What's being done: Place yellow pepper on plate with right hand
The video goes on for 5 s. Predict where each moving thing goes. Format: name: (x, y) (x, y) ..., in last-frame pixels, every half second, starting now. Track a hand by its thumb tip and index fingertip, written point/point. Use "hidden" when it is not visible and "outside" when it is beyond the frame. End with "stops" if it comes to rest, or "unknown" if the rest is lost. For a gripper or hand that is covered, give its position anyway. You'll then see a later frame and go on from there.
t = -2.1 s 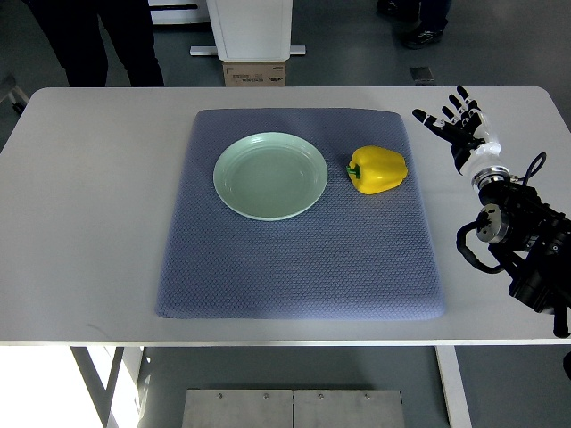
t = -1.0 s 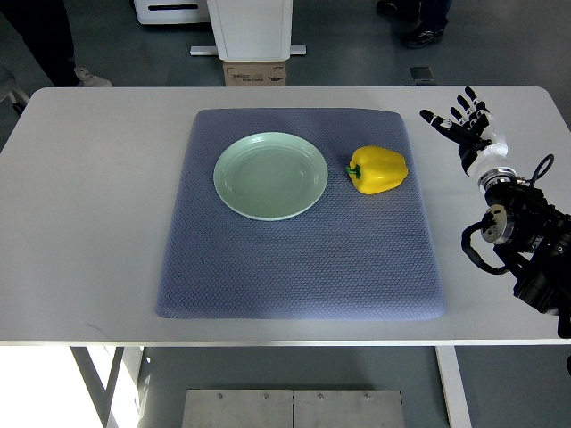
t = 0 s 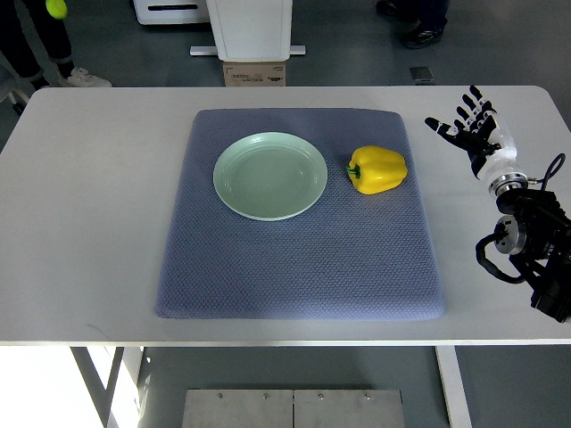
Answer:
yellow bell pepper: (377, 169) (377, 169) (377, 169) (377, 169) (377, 169) (377, 169) (377, 169) (376, 168) (373, 165) (372, 157) (374, 144)
five-fingered robot hand: (426, 120)/(472, 87) (401, 127)/(440, 70) (366, 173)/(387, 89) (377, 178)/(361, 95) (378, 192)/(346, 121) (376, 196)/(340, 130) (377, 197)/(341, 133) (374, 195)/(341, 139) (368, 189)/(342, 148) (365, 180)/(343, 140) (366, 167)/(344, 127)

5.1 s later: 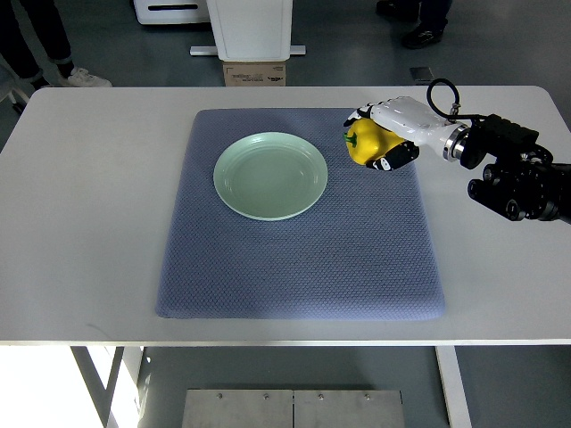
yellow bell pepper: (375, 142) (357, 142) (339, 142) (321, 143) (298, 143) (276, 158) (269, 176) (268, 186) stops
five-fingered robot hand: (367, 165)/(344, 125) (350, 165)/(326, 125) (333, 166)/(308, 125) (316, 166)/(290, 126) (291, 168)/(267, 125) (270, 184)/(245, 139) (265, 199)/(233, 135) (261, 179)/(240, 94) (251, 98)/(279, 13) (304, 77)/(350, 16) (392, 83)/(439, 62)

